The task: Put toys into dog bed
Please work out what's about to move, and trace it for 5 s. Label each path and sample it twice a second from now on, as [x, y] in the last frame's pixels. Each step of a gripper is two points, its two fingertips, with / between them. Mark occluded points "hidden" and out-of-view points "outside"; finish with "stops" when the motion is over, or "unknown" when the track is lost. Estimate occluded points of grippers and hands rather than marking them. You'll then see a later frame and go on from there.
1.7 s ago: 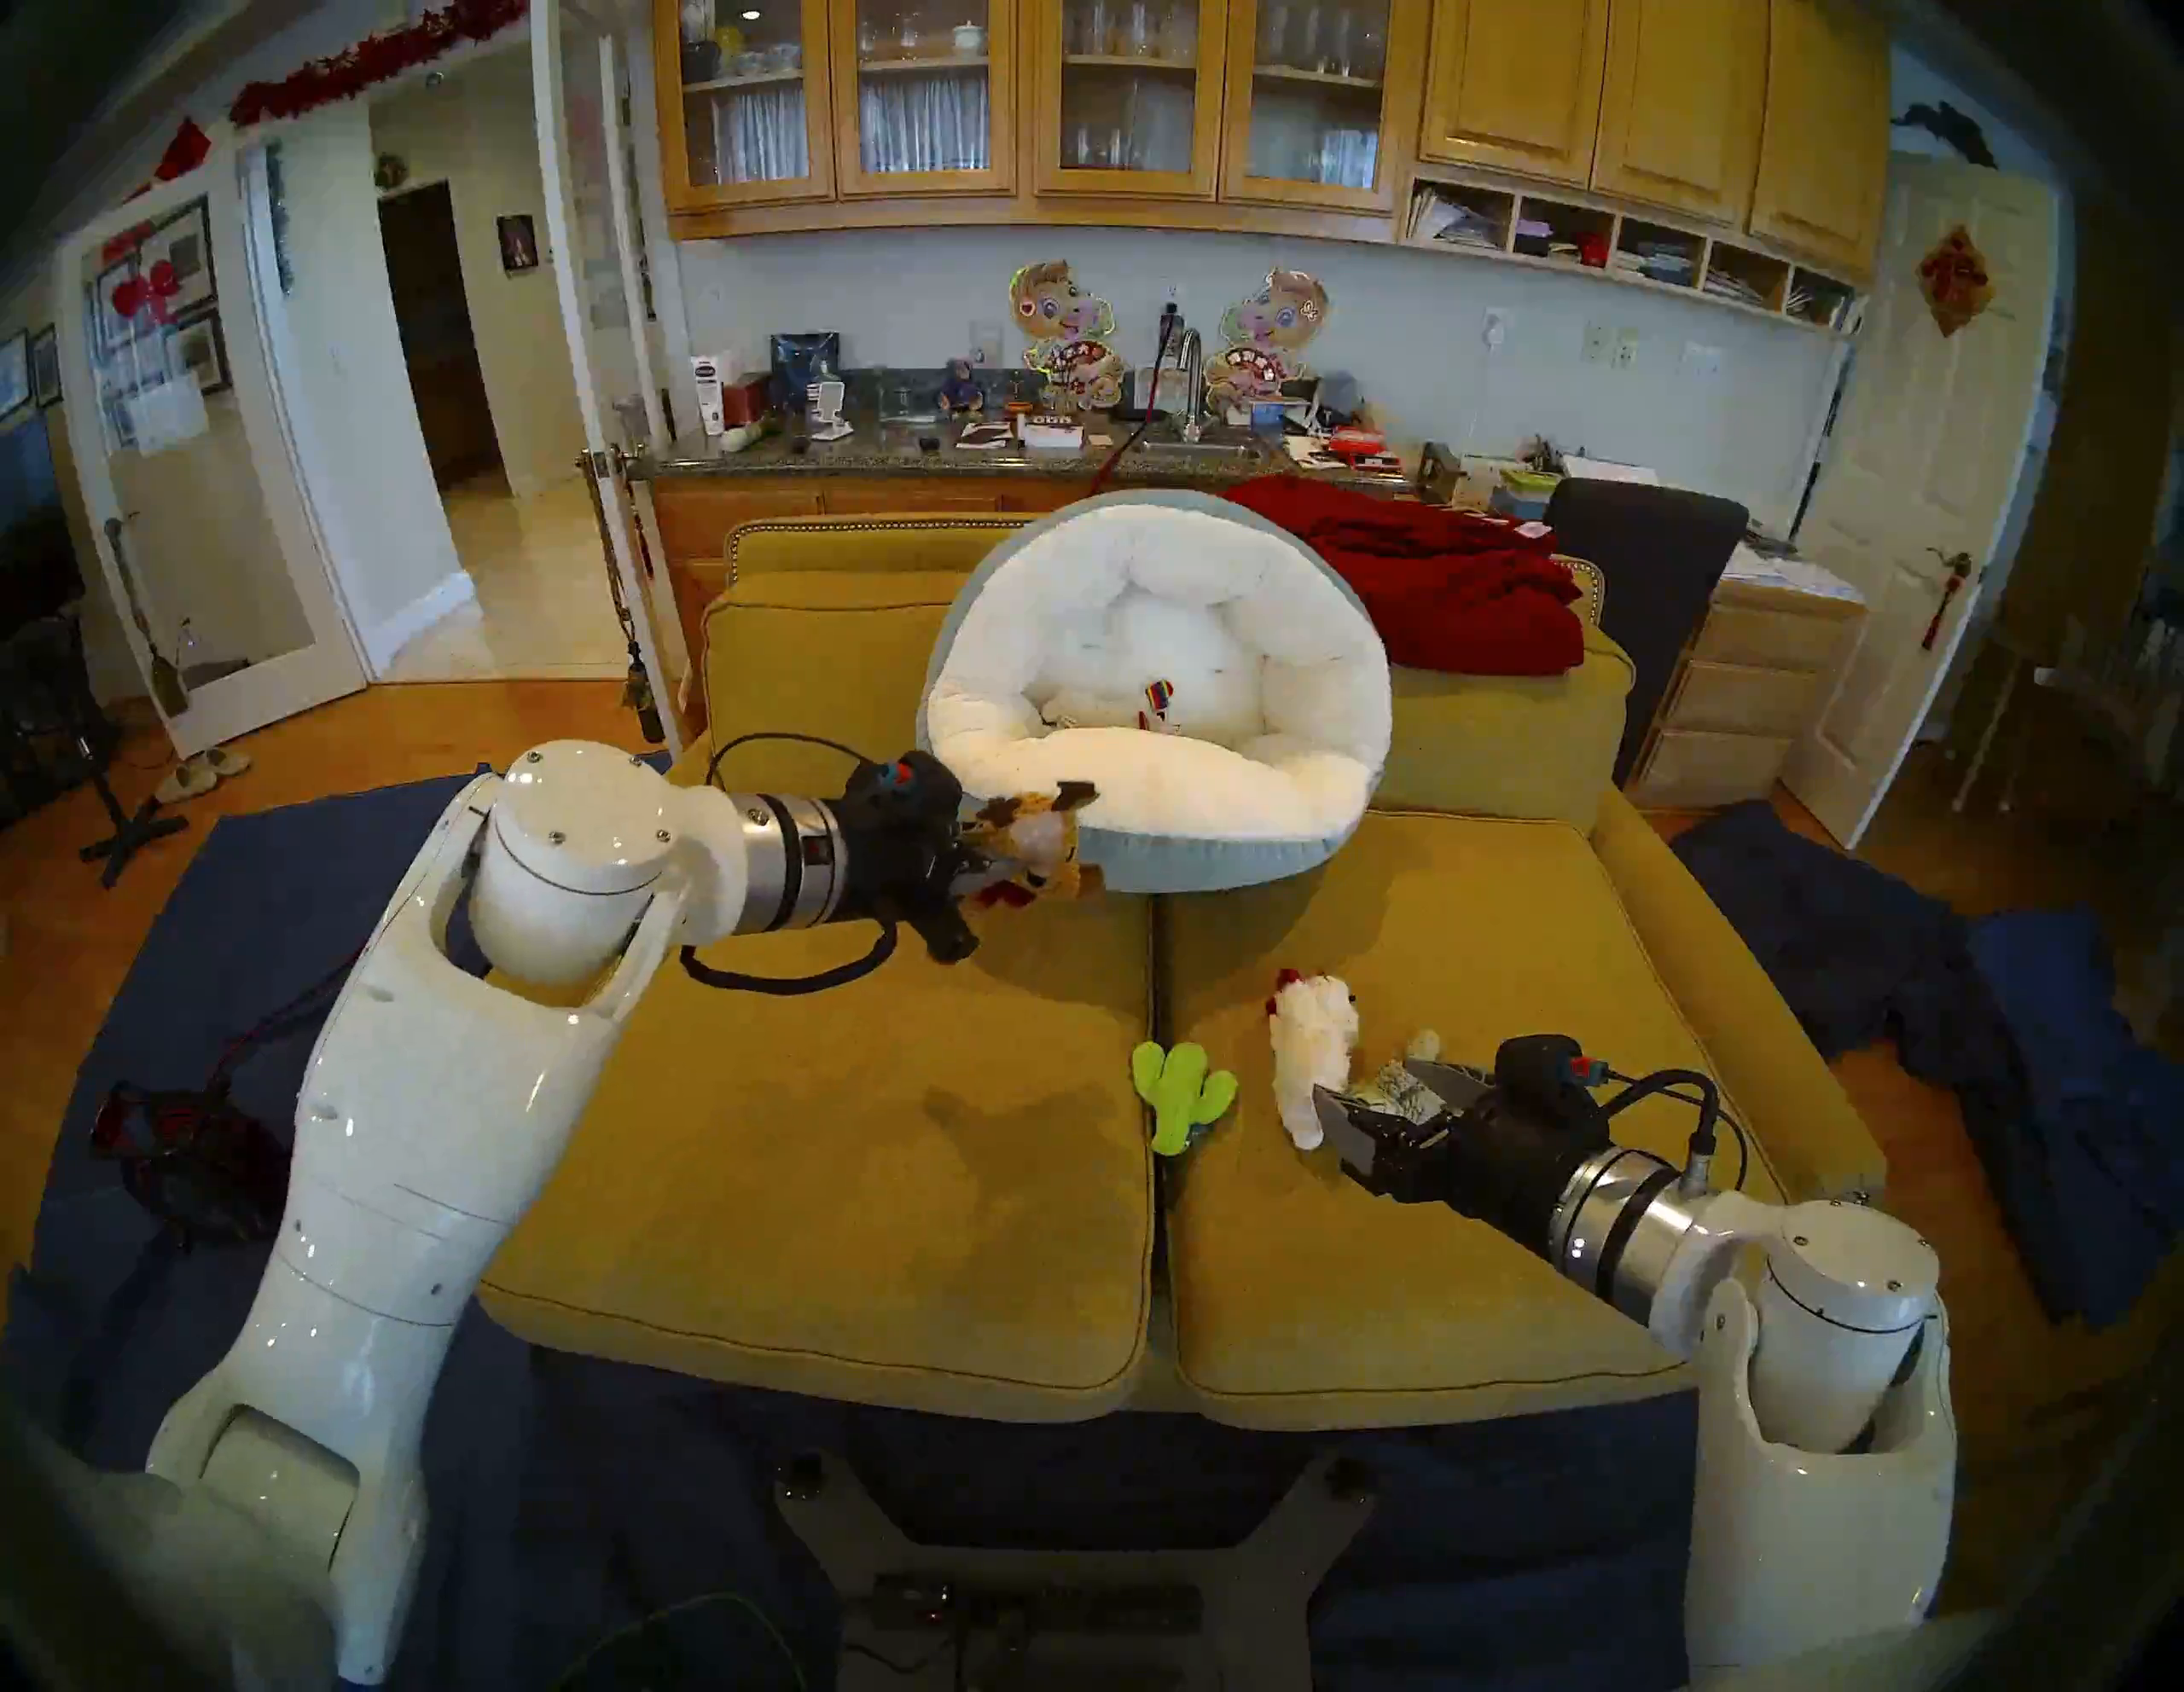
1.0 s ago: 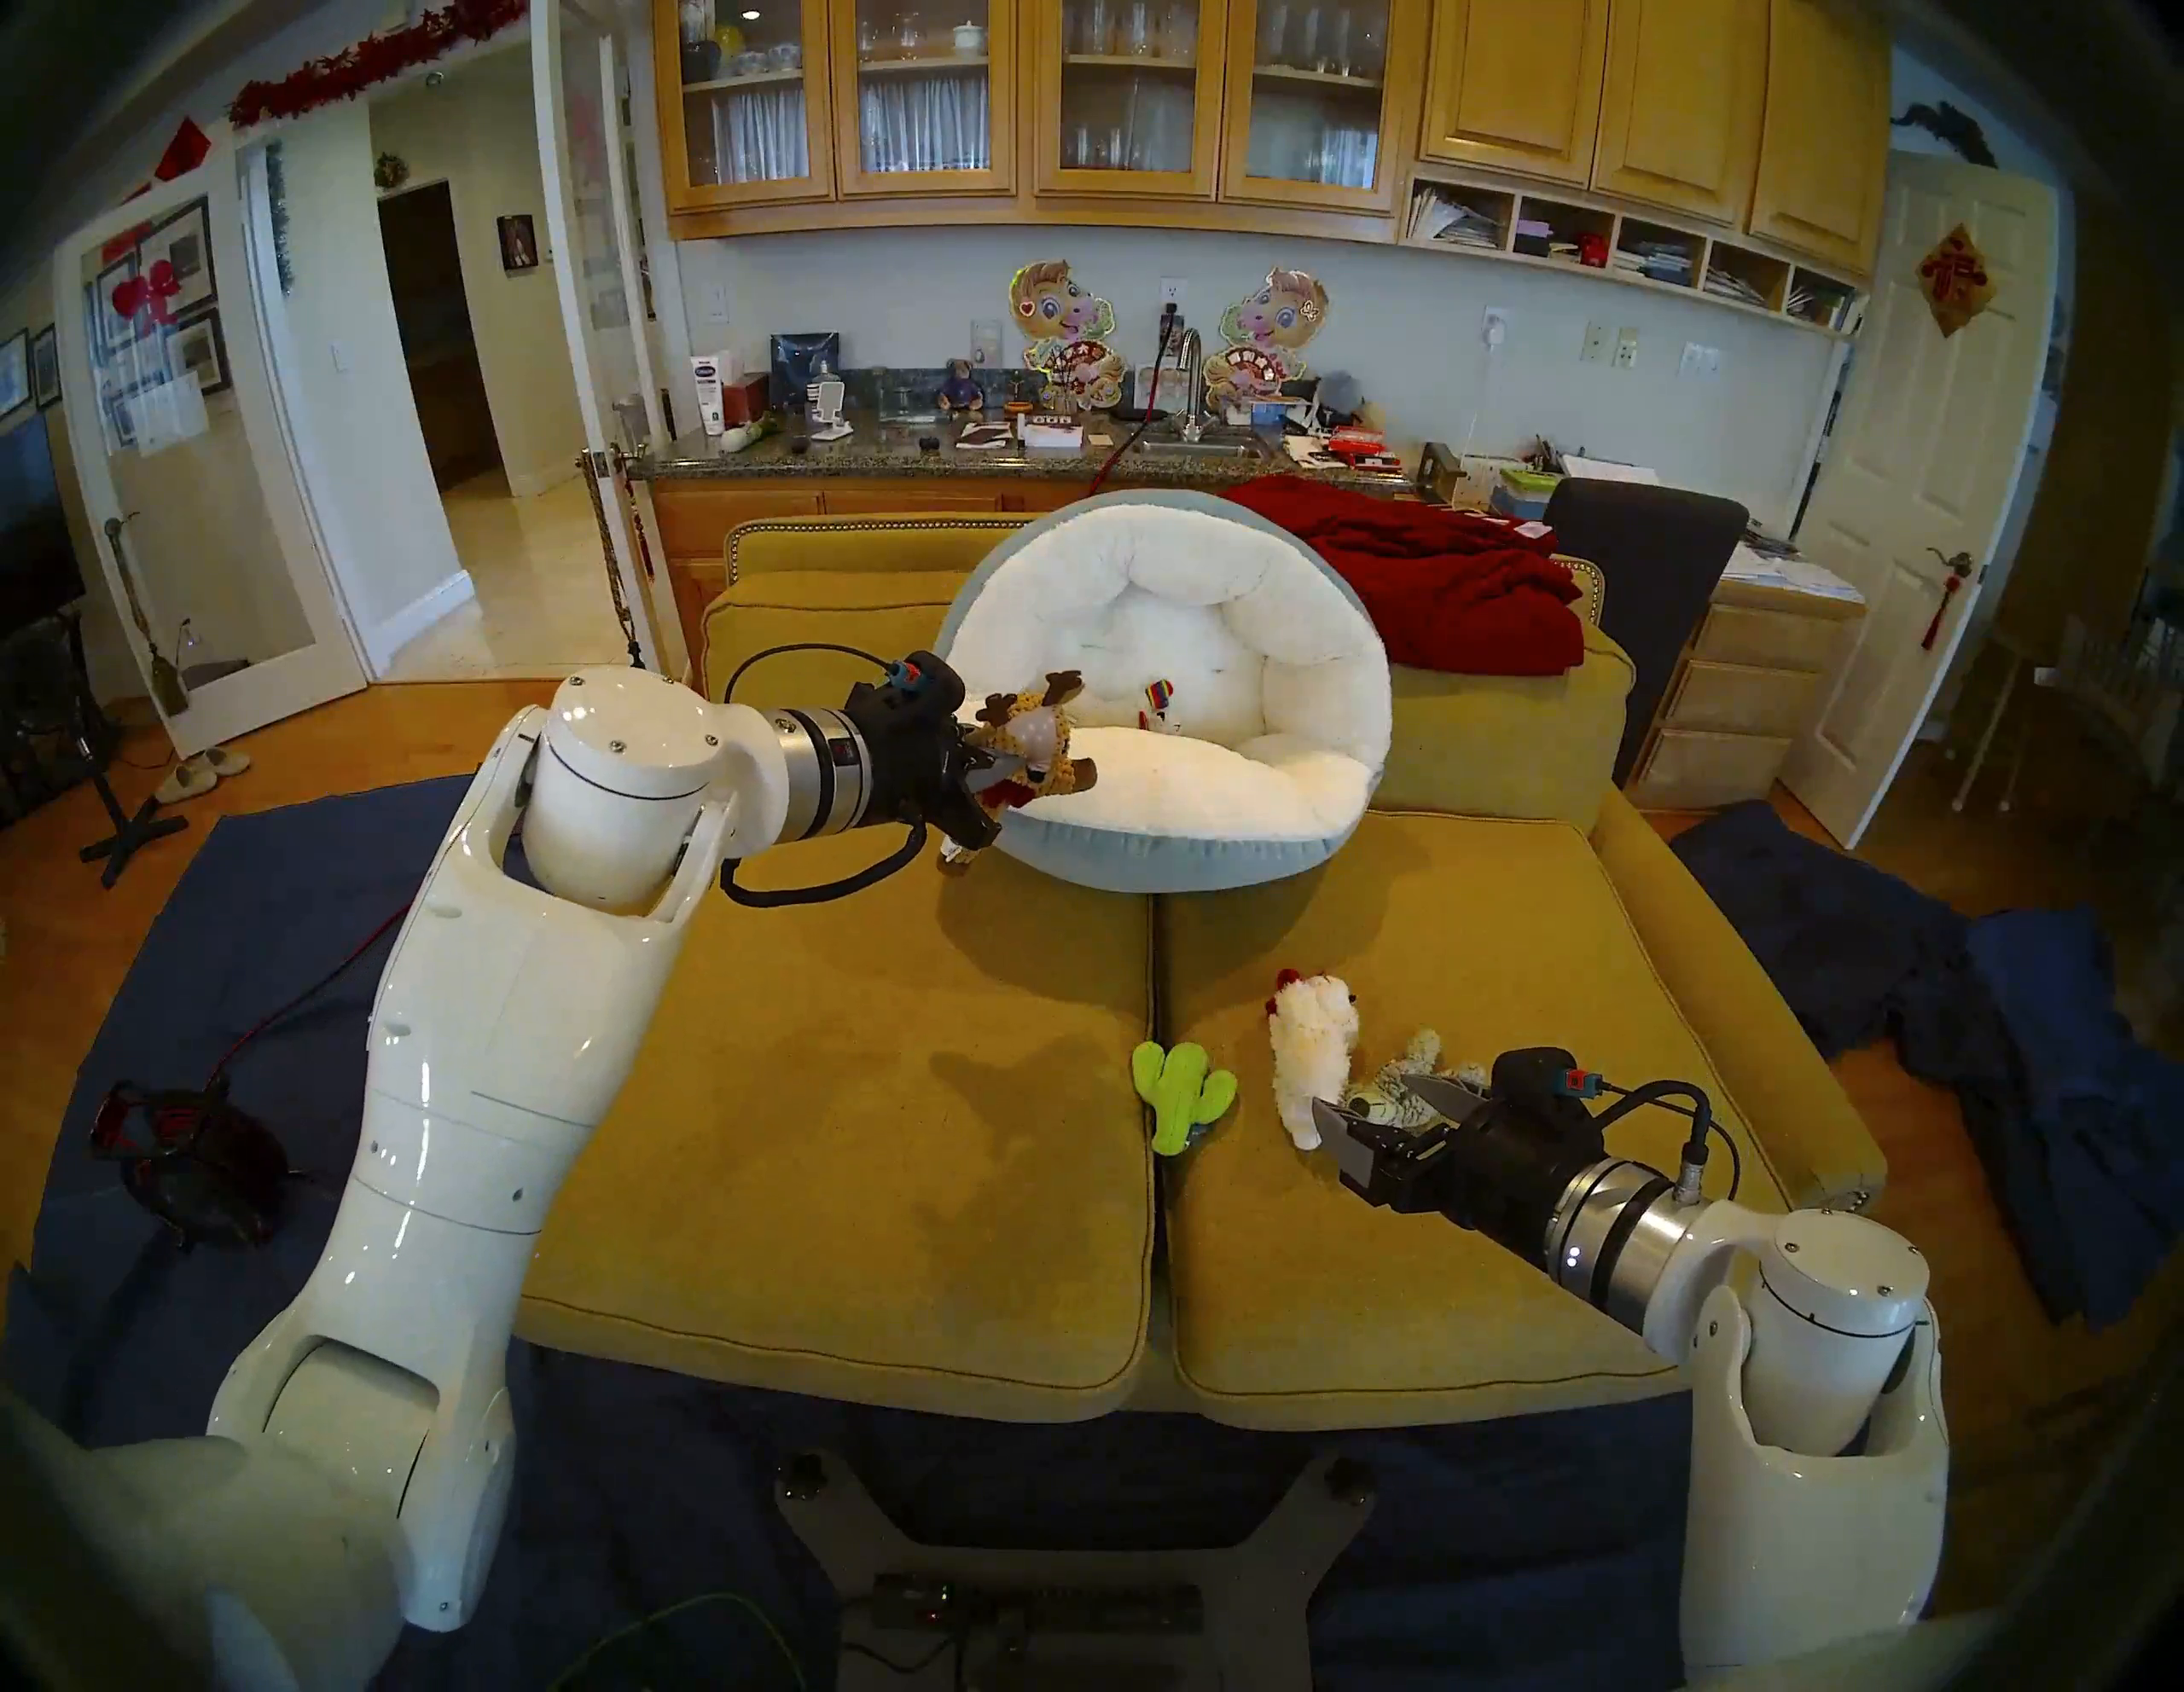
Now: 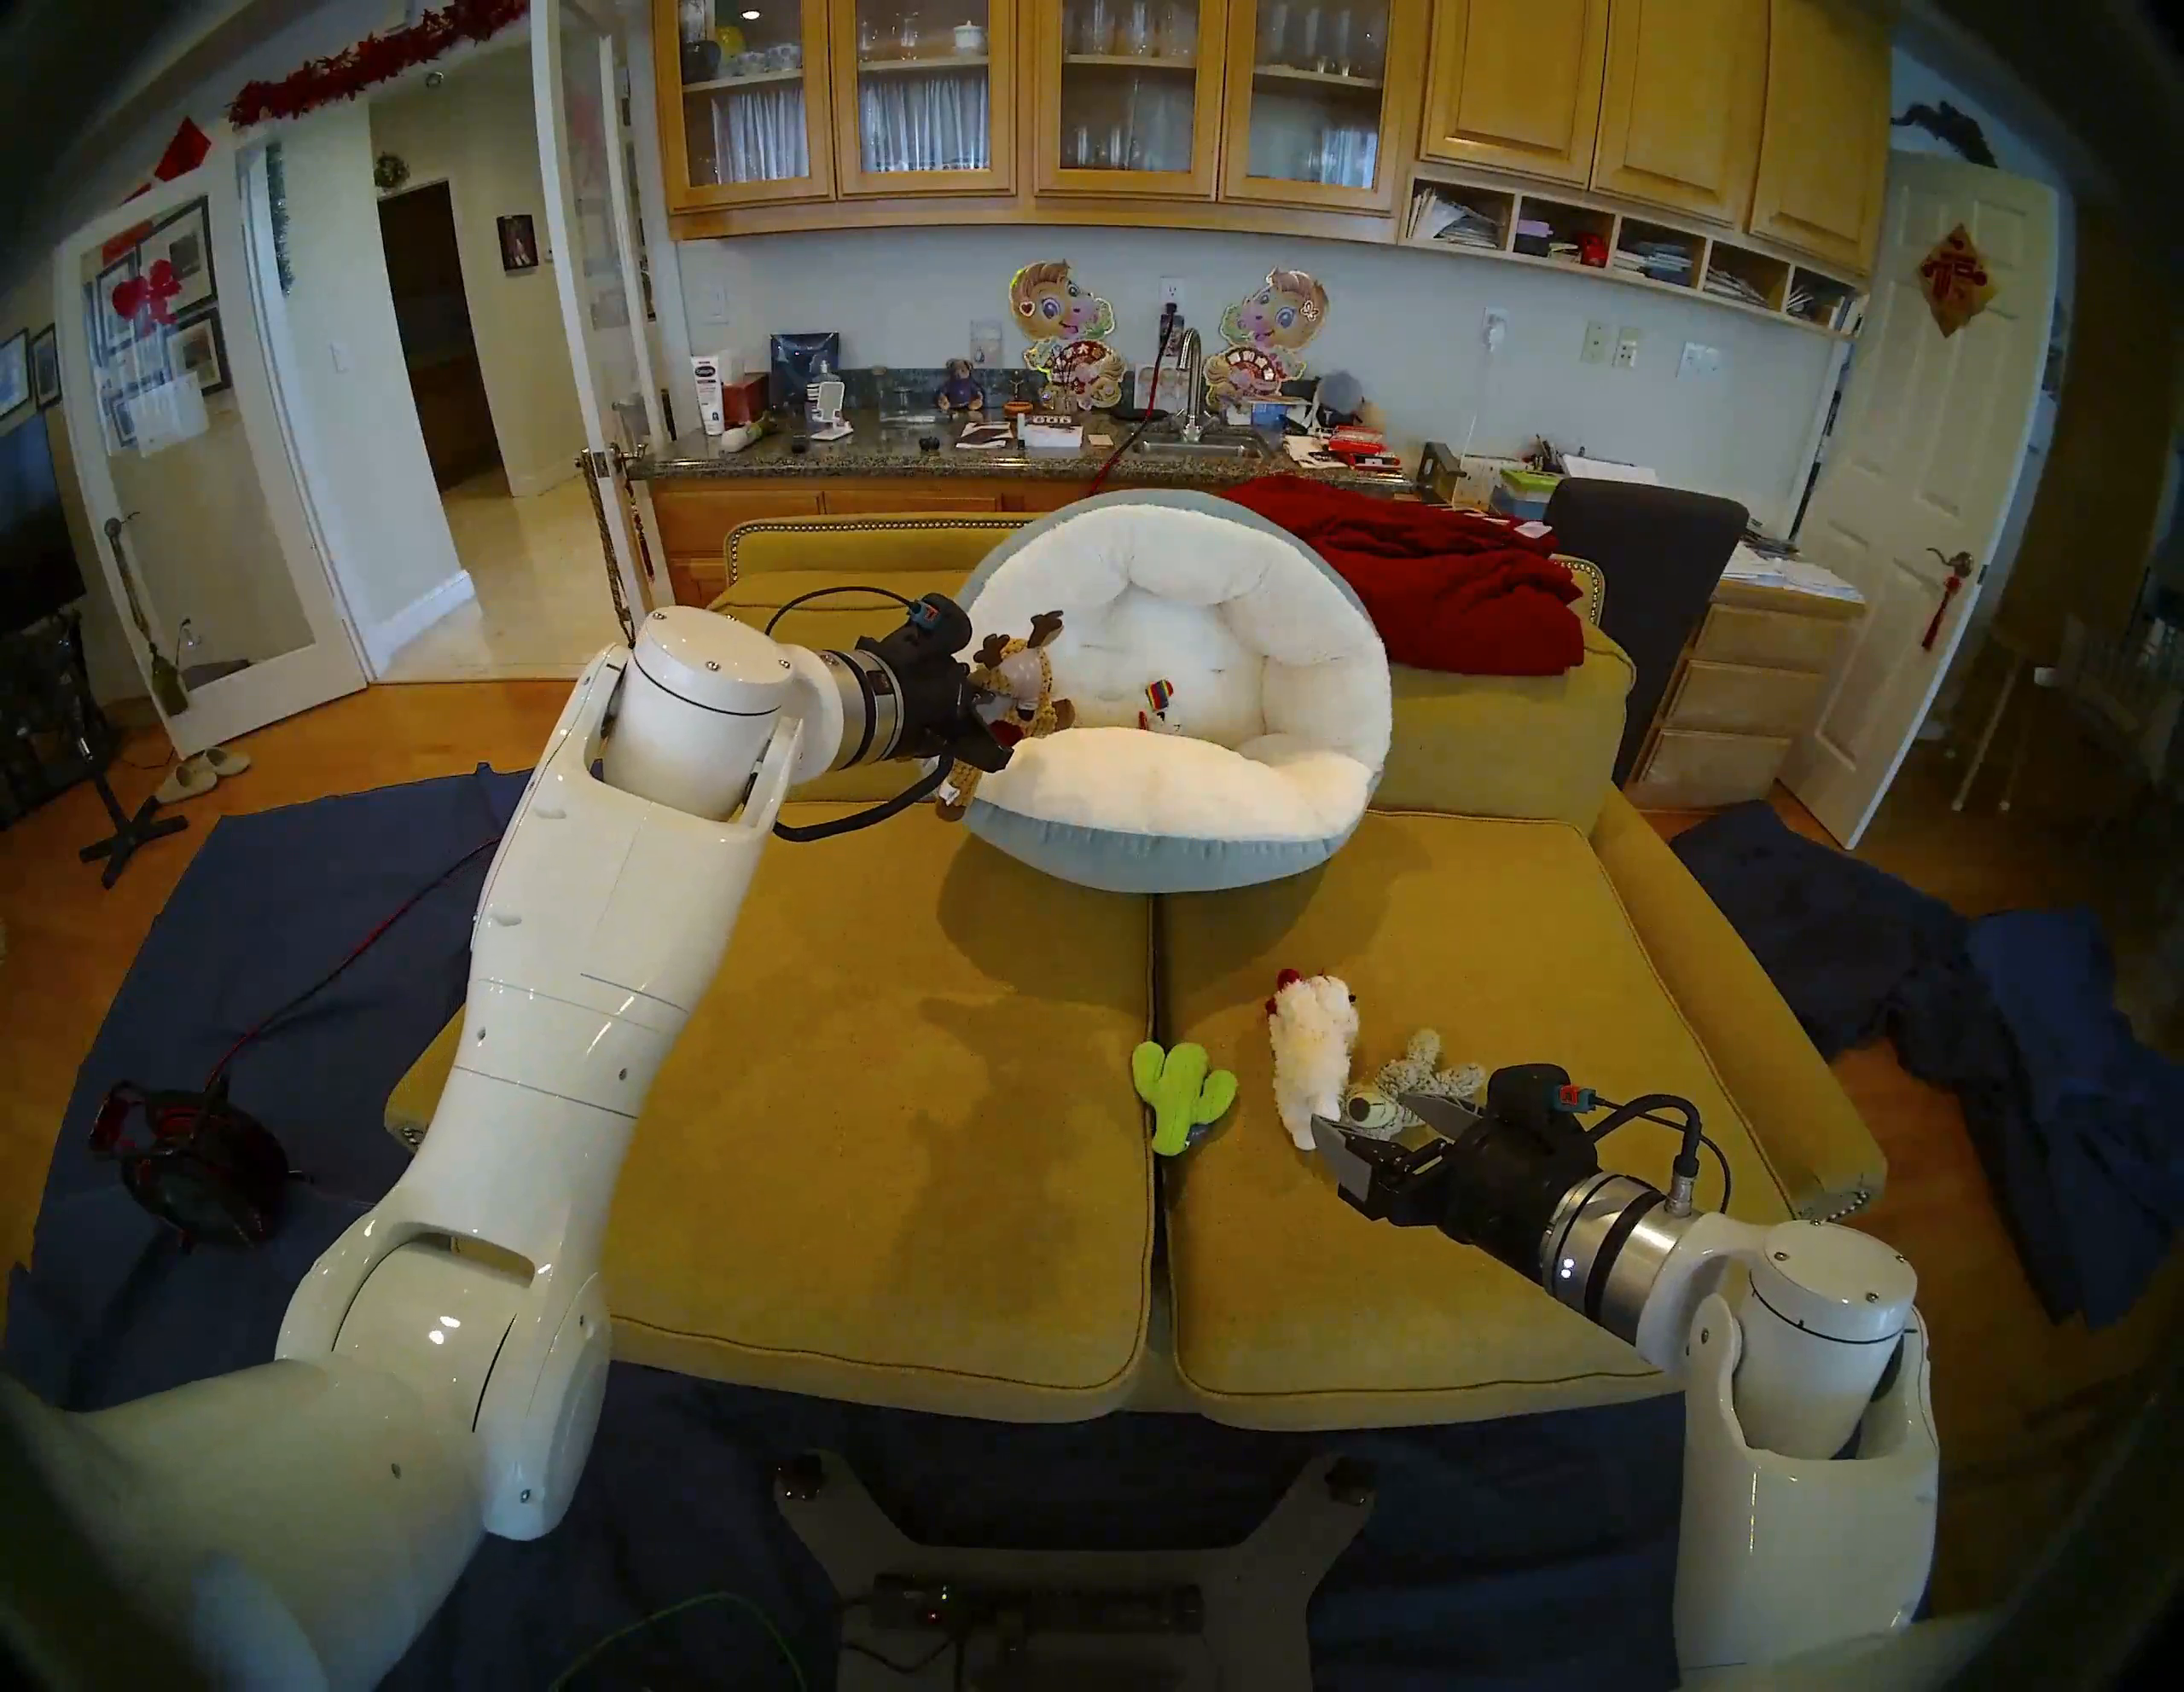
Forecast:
brown reindeer plush toy: [1003, 693] [1009, 683] [1016, 674] [1025, 662] [1033, 654] [1040, 653] [1043, 661] [1040, 675] [1037, 689] stops
robot's left gripper: [972, 690]/[978, 695] [974, 688]/[979, 692] [984, 672]/[990, 676] [998, 647]/[1003, 651] [1008, 636]/[1014, 640] [1021, 635]/[1026, 639] [1030, 639]/[1035, 643] [1019, 640]/[1048, 661] [1004, 600]/[1071, 649] [1009, 560]/[1079, 606] [1038, 602]/[1102, 645]
robot's right gripper: [1439, 1121]/[1357, 1143] [1437, 1131]/[1356, 1152] [1435, 1141]/[1355, 1161] [1433, 1151]/[1354, 1171] [1432, 1161]/[1353, 1179] [1431, 1166]/[1352, 1185] [1430, 1169]/[1352, 1187] [1431, 1168]/[1352, 1186] [1432, 1163]/[1353, 1181] [1434, 1126]/[1355, 1148] [1440, 1080]/[1358, 1108]

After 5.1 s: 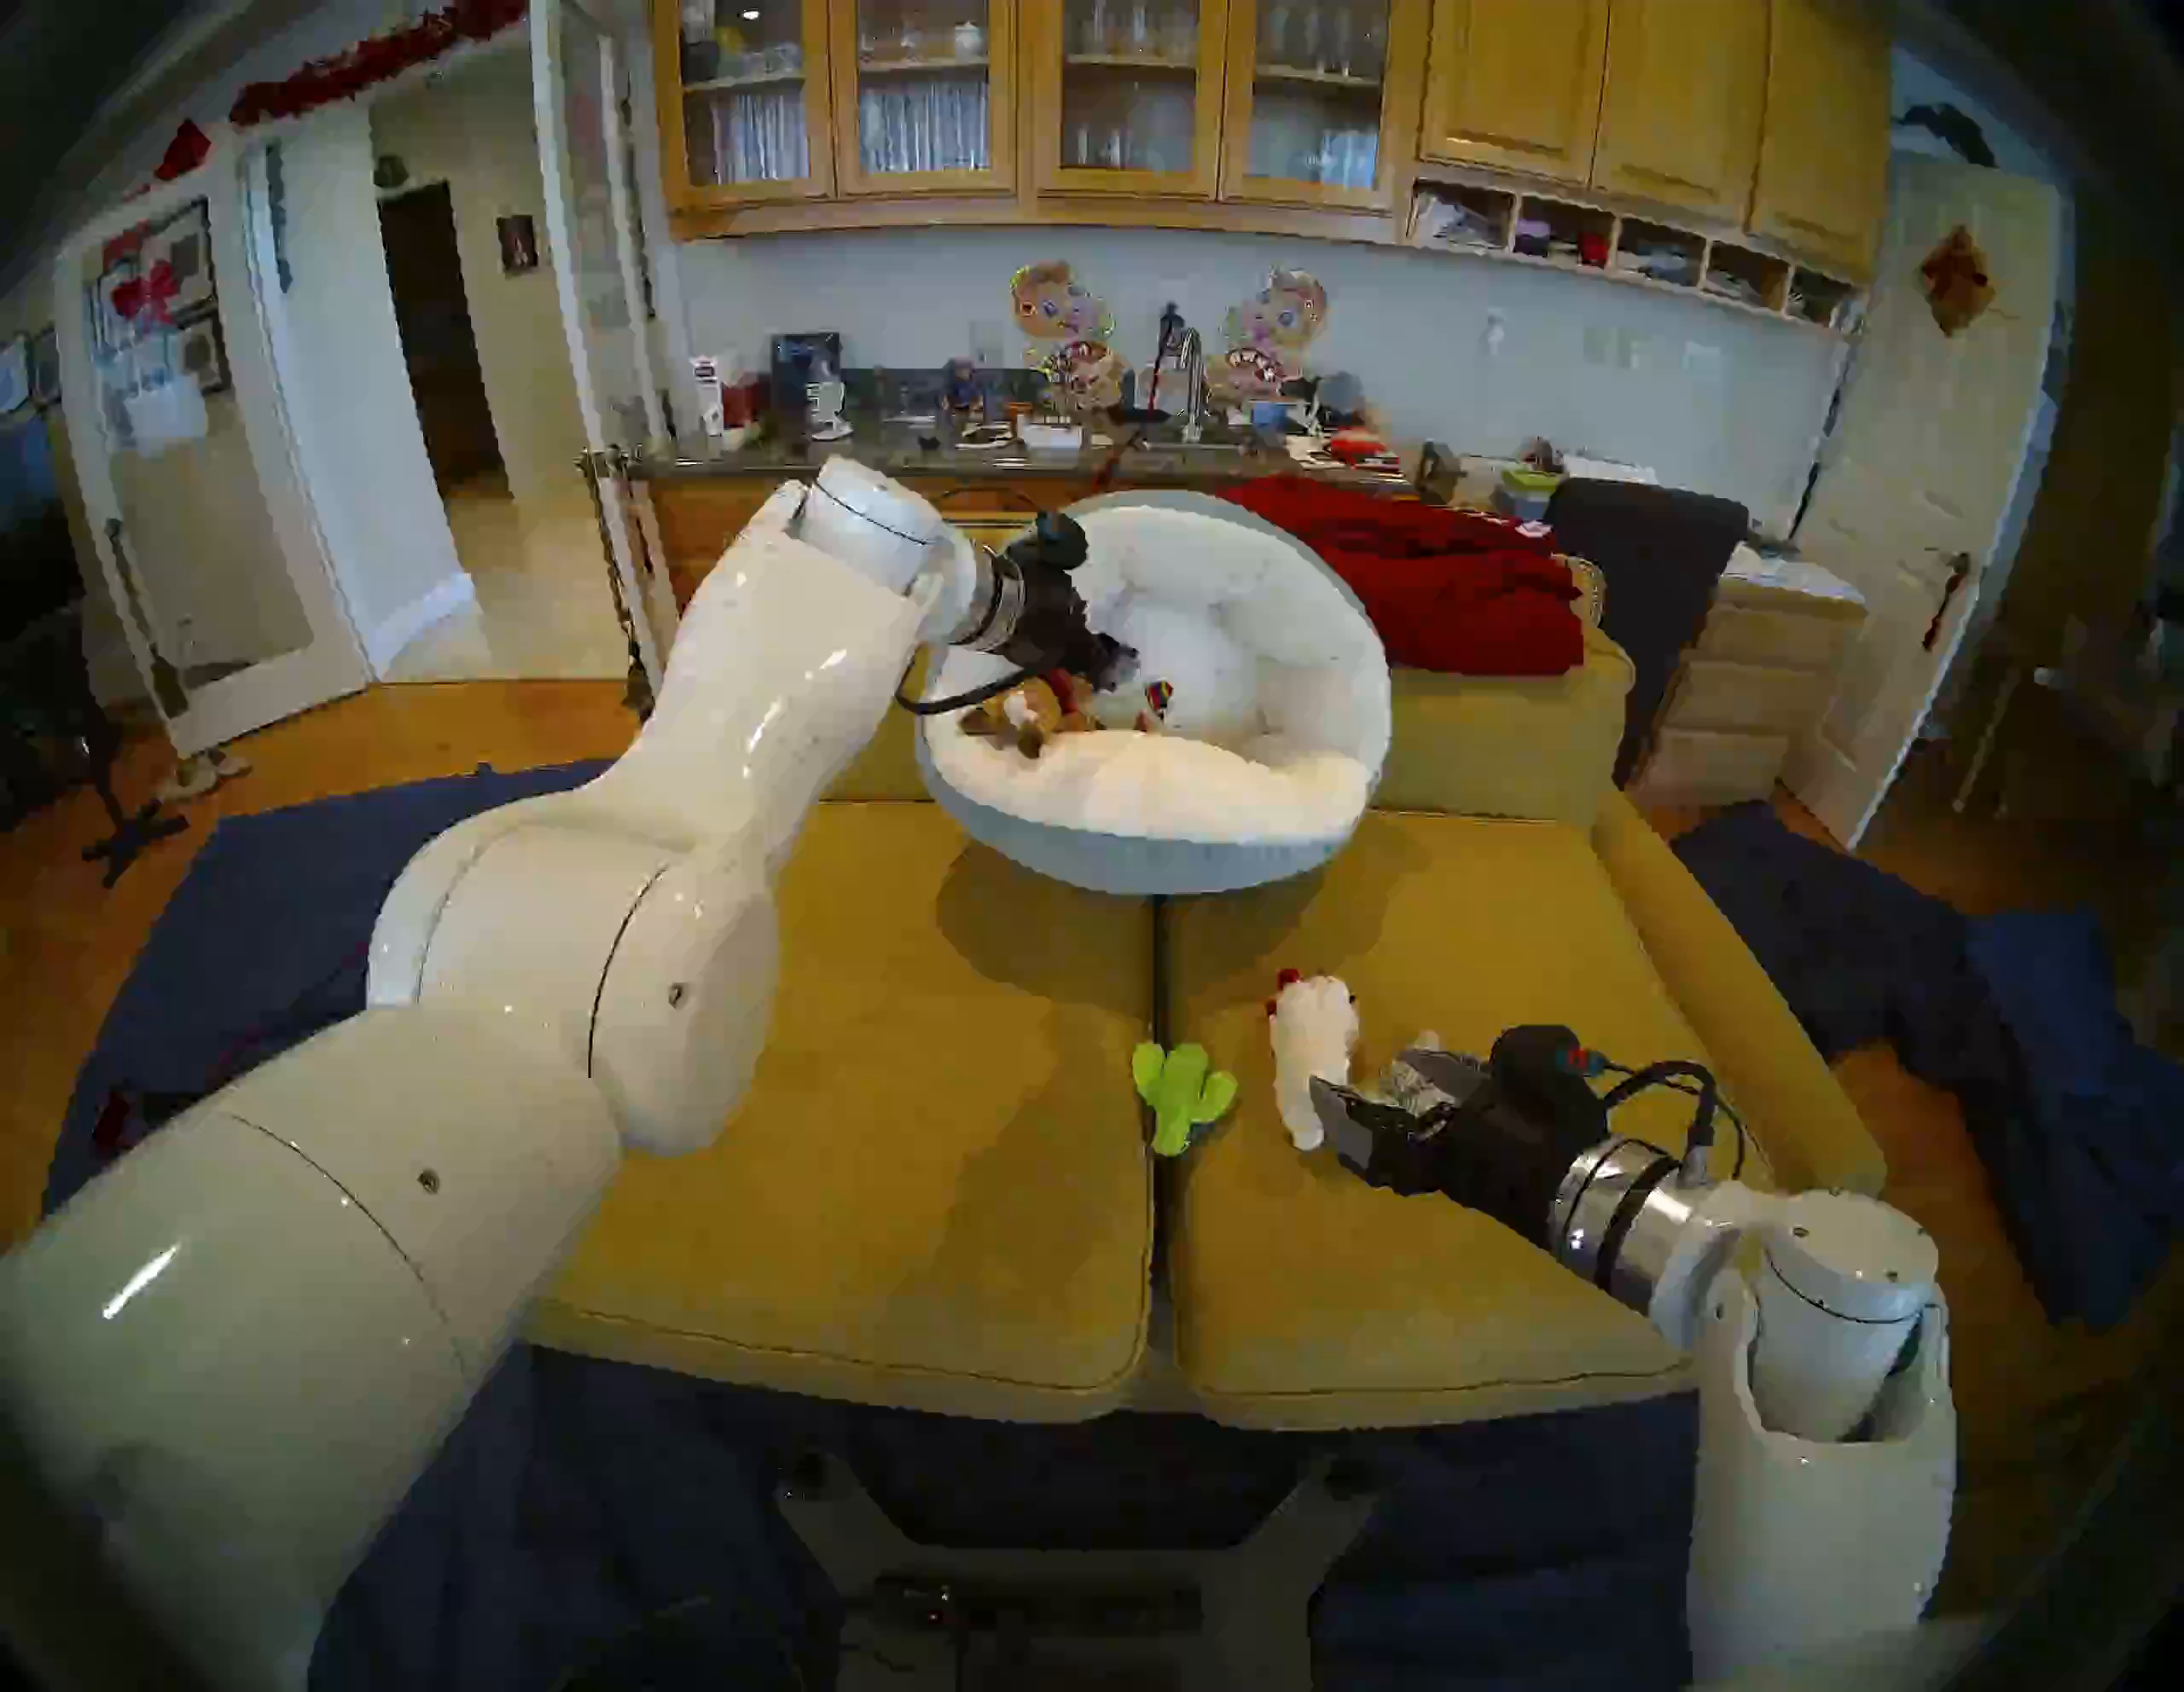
robot's left gripper: [1053, 605]/[1114, 650] [1086, 647]/[1138, 702] [1075, 688]/[1122, 748] [1052, 699]/[1097, 764] [1049, 759]/[1098, 826] [1067, 850]/[1116, 920] [1071, 923]/[1124, 990] [1120, 954]/[1176, 1019] [1121, 992]/[1177, 1060] [1126, 1021]/[1182, 1085] [1142, 1040]/[1197, 1102]

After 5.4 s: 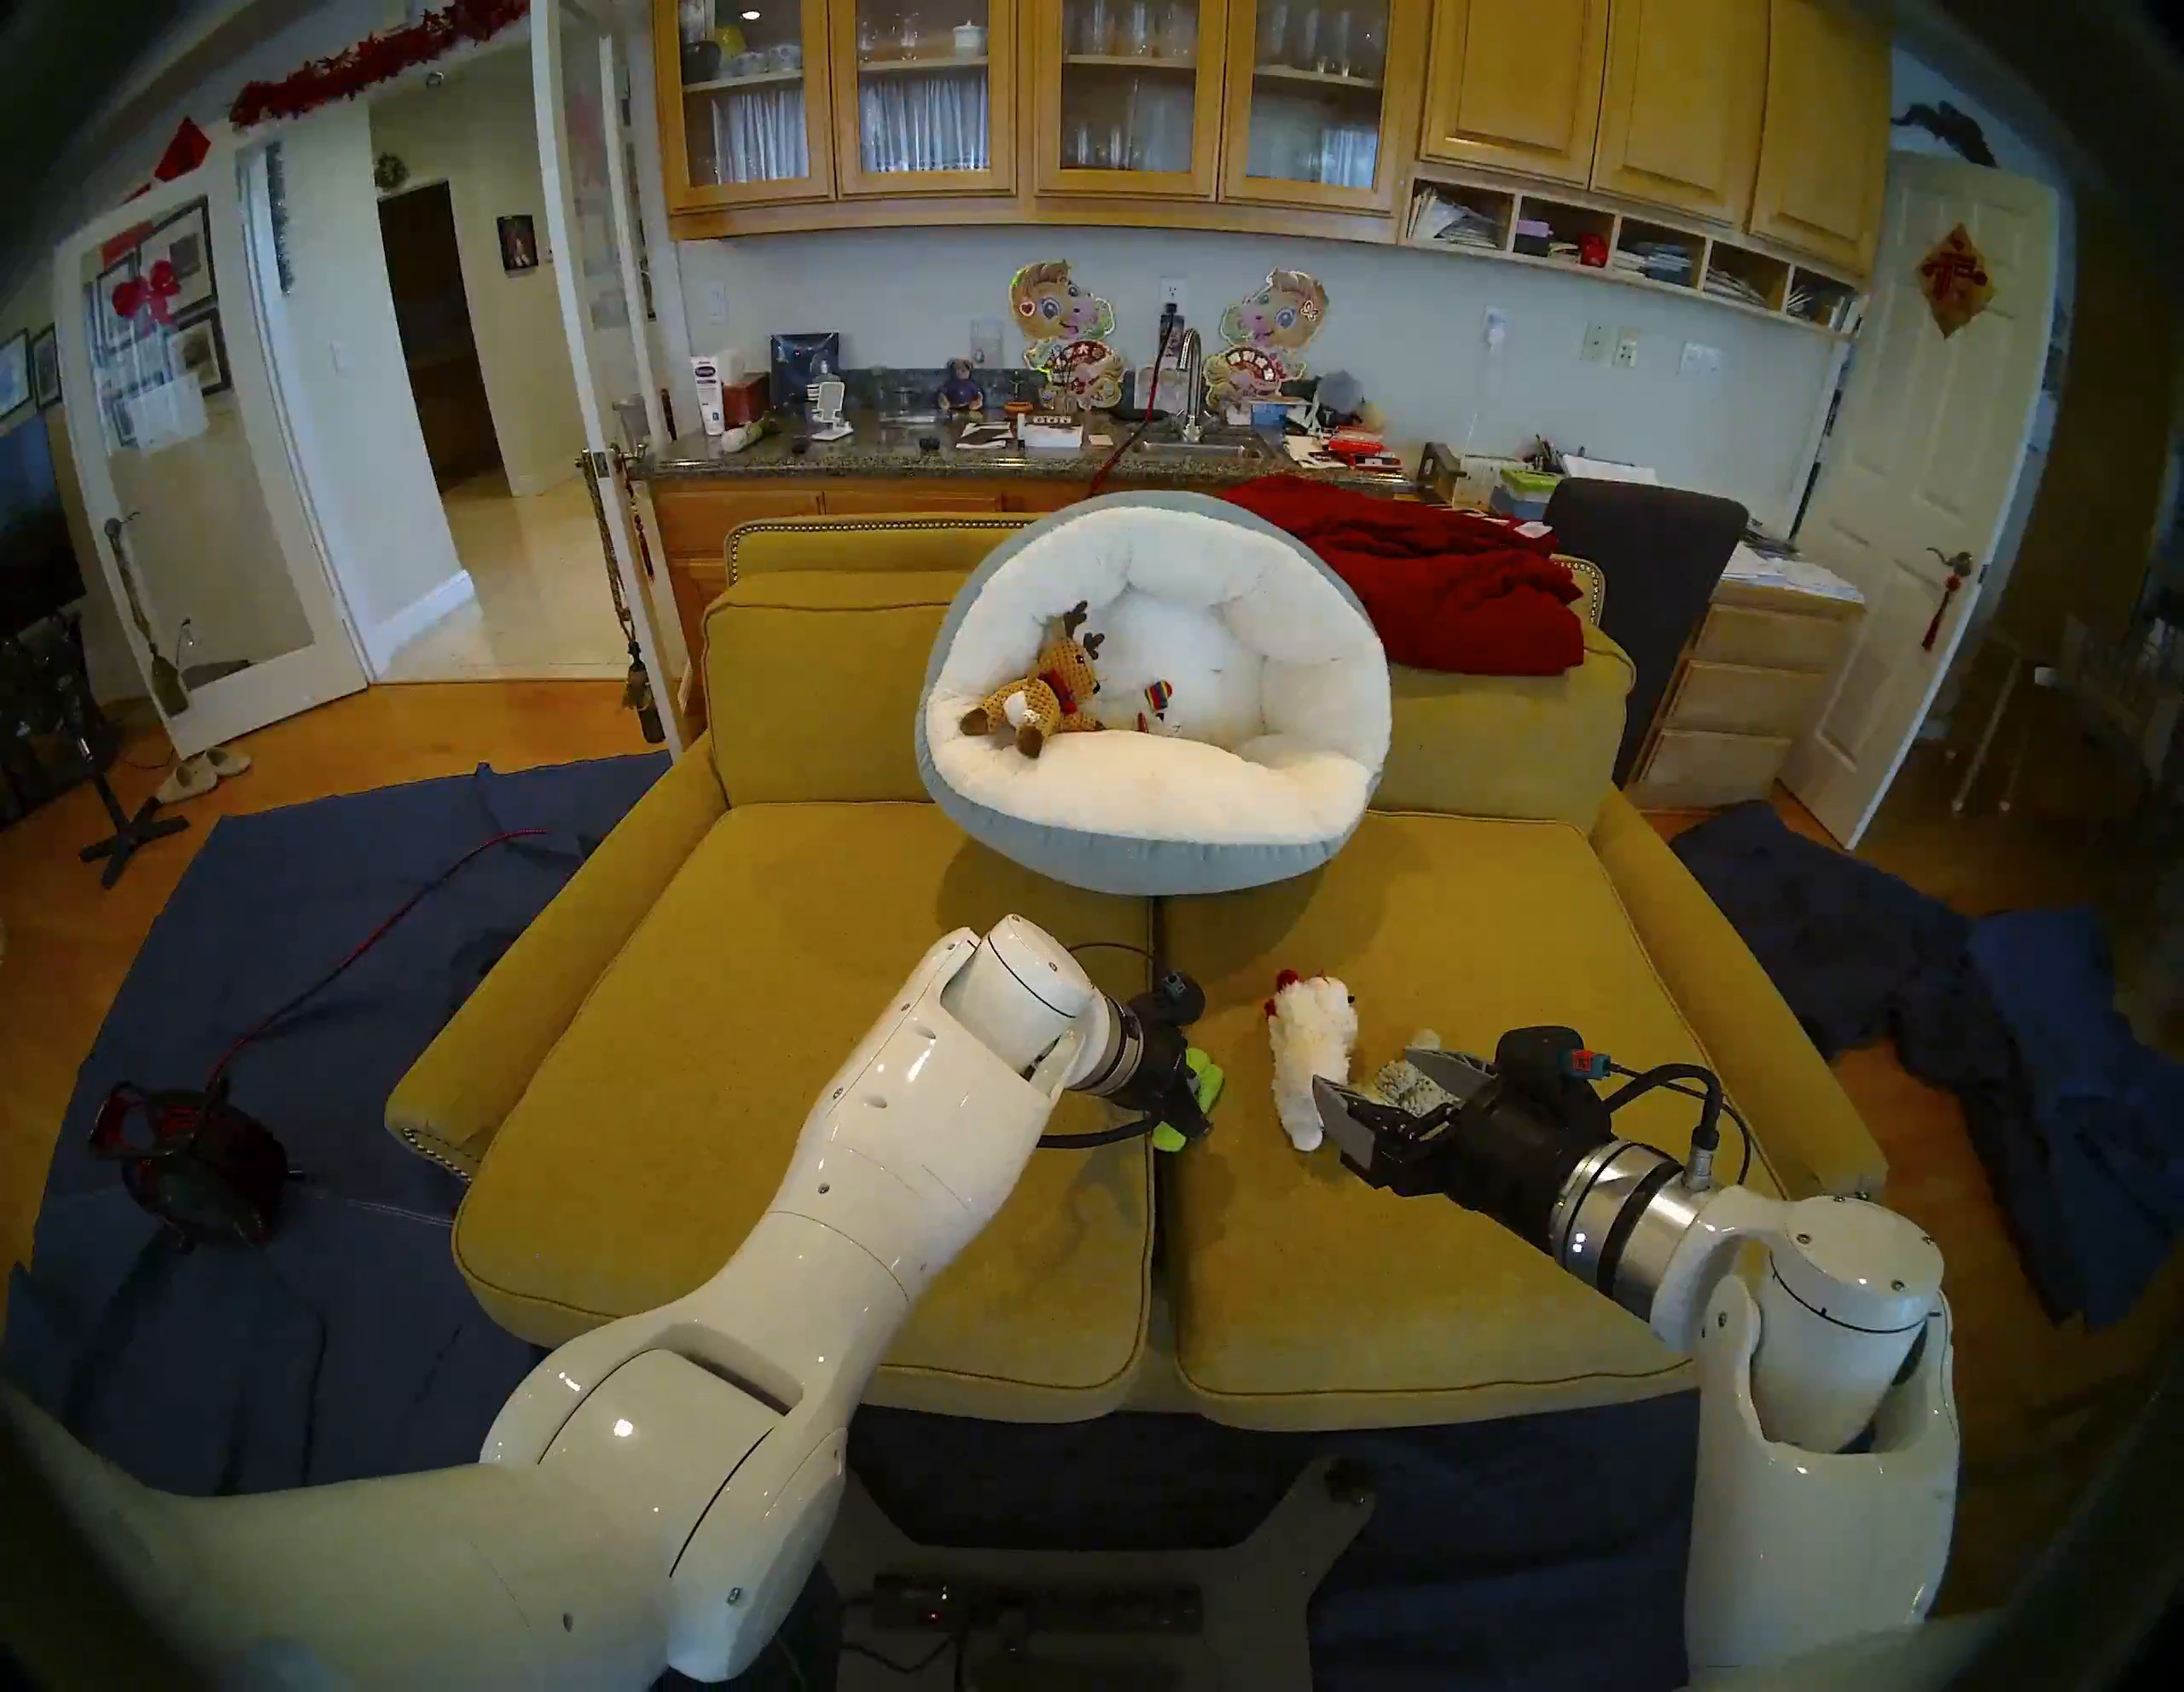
green cactus plush toy: [1181, 1095] [1194, 986] [1212, 826] [1186, 776] [1160, 727] [1145, 712] [1139, 720] [1136, 708] [1136, 703] [1188, 722] [1218, 733]
robot's left gripper: [1166, 1060]/[1185, 1083] [1186, 960]/[1188, 962] [1206, 796]/[1208, 798] [1177, 737]/[1179, 739] [1142, 700]/[1145, 702] [1129, 681]/[1132, 683] [1125, 694]/[1127, 696] [1125, 668]/[1128, 670] [1121, 657]/[1123, 659] [1091, 621]/[1162, 665] [1148, 599]/[1221, 639]

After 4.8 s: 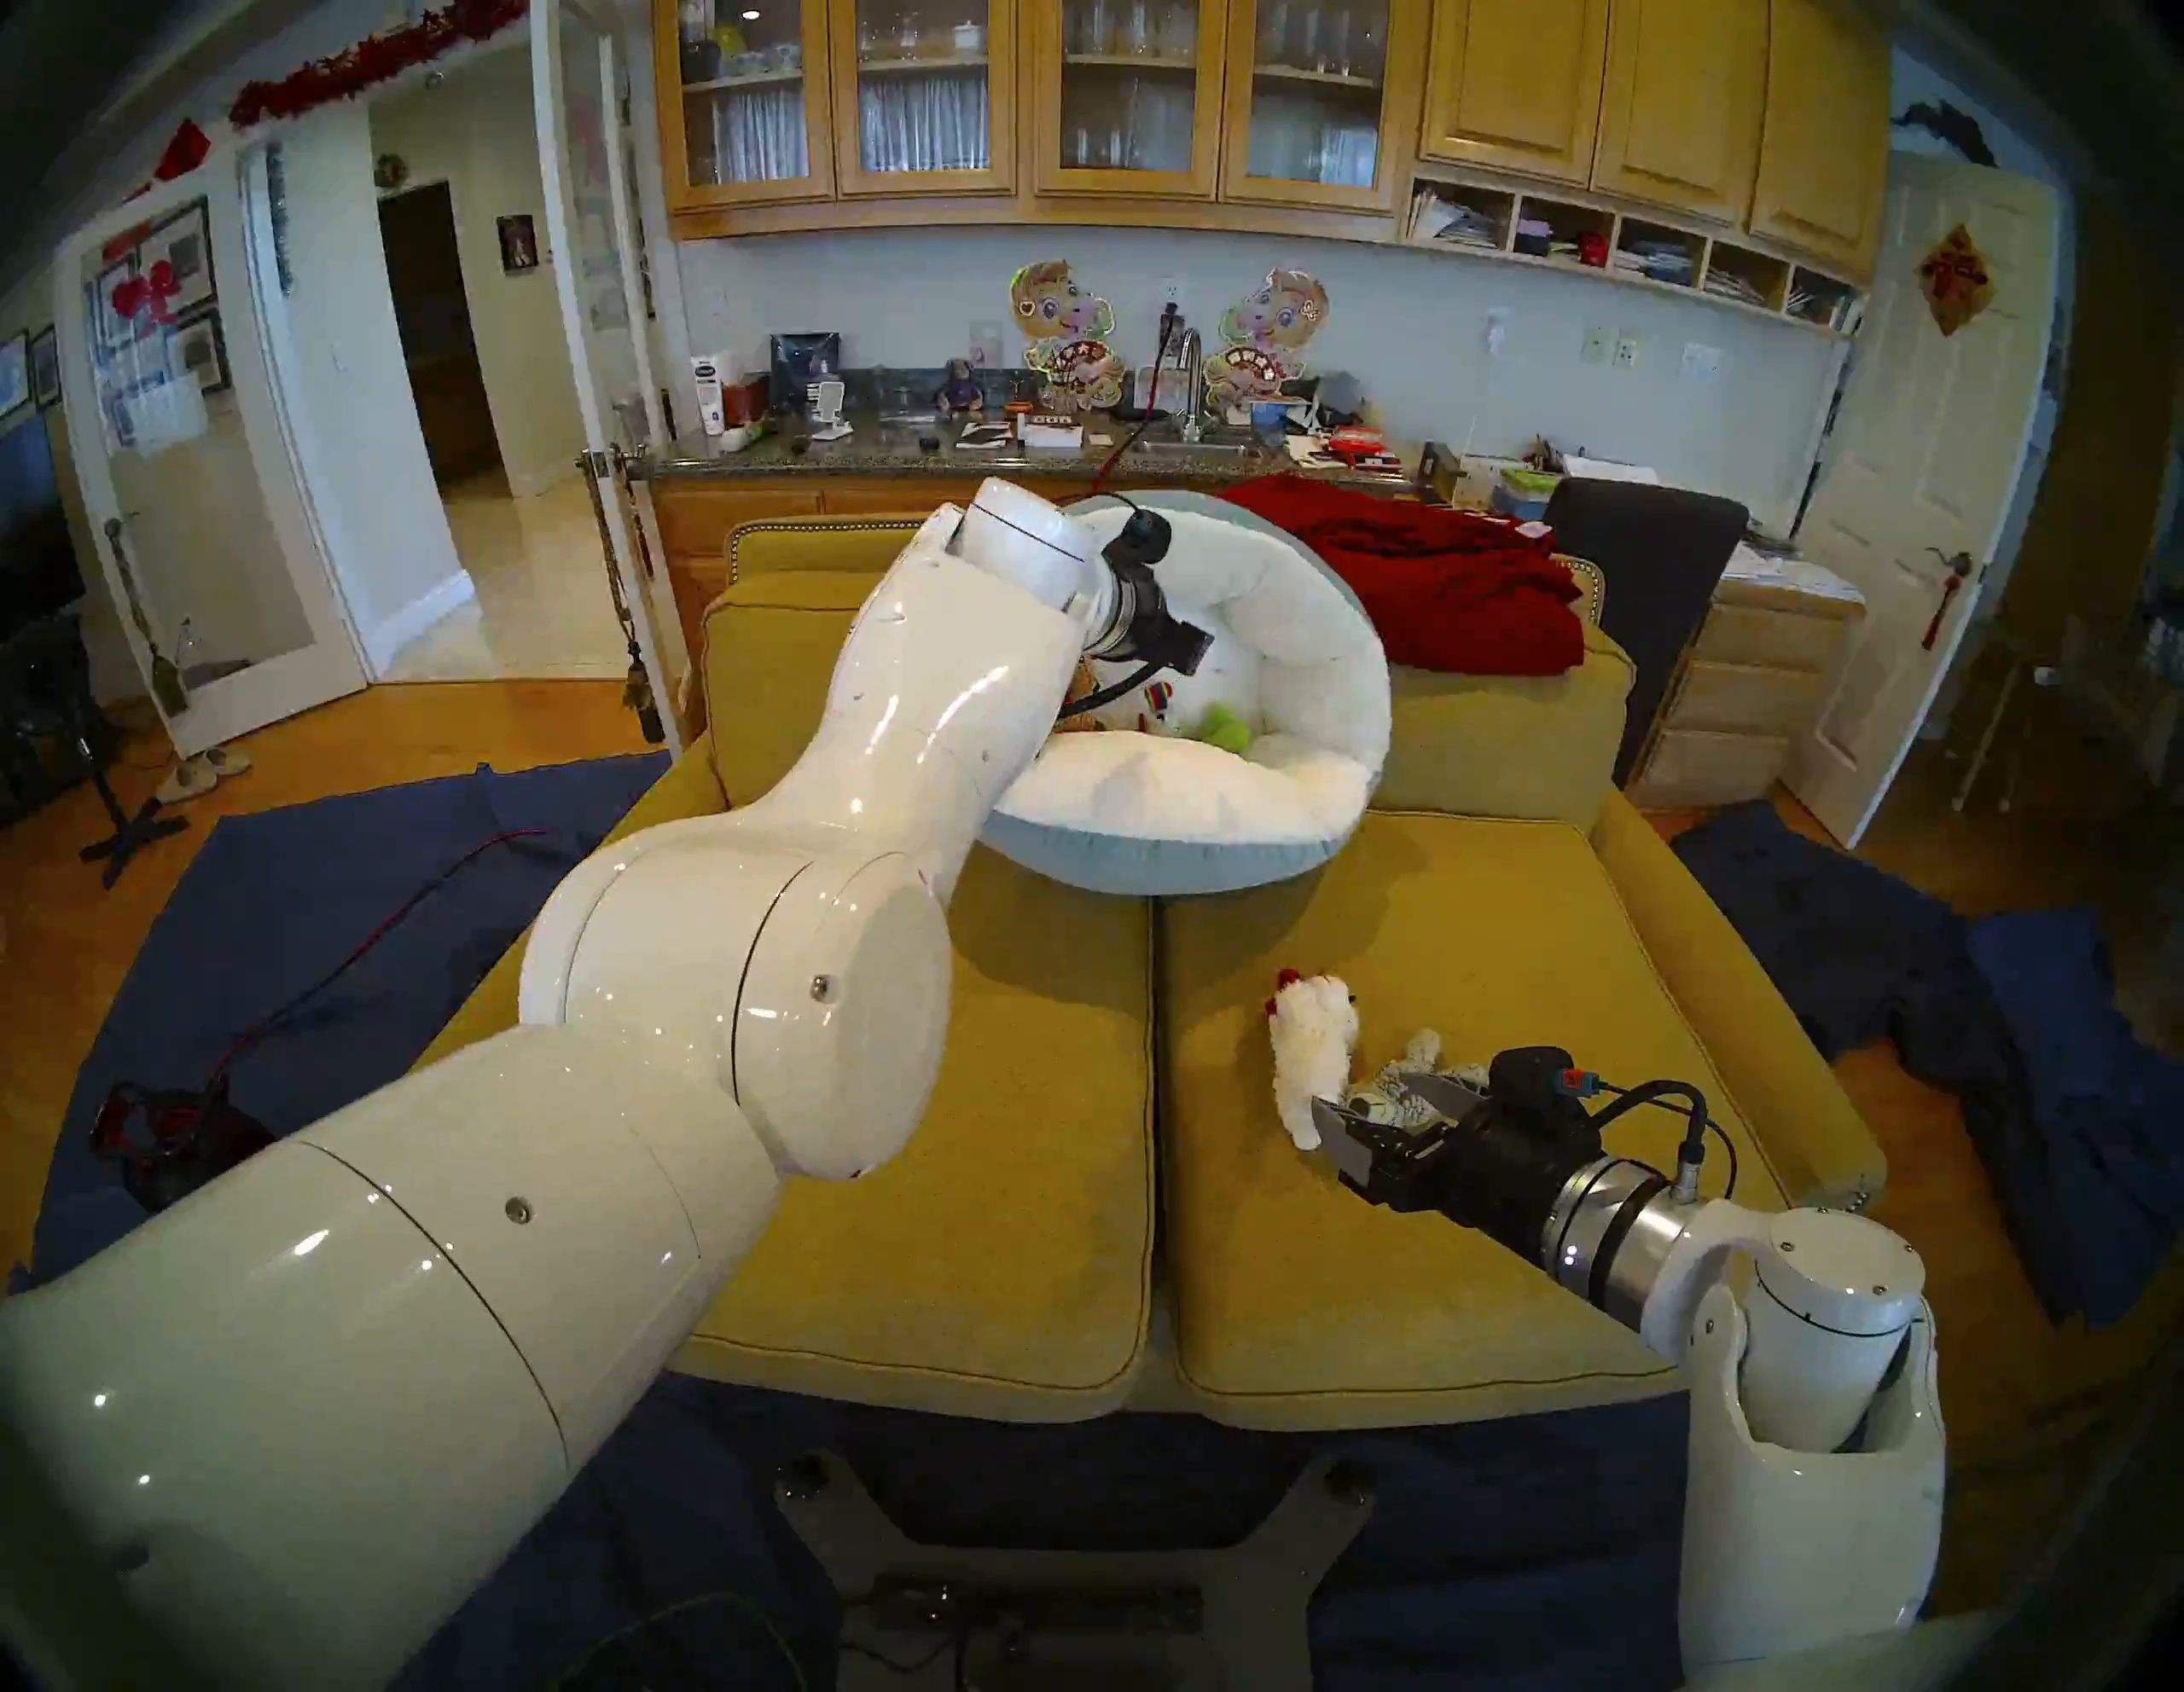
robot's left gripper: [1112, 594]/[1185, 636] [1193, 601]/[1263, 642] [1183, 654]/[1244, 701] [1099, 685]/[1154, 736] [975, 750]/[1024, 804] [945, 820]/[991, 882] [927, 798]/[988, 854] [881, 800]/[959, 842] [864, 810]/[950, 848] [870, 819]/[954, 861] [874, 828]/[955, 871]

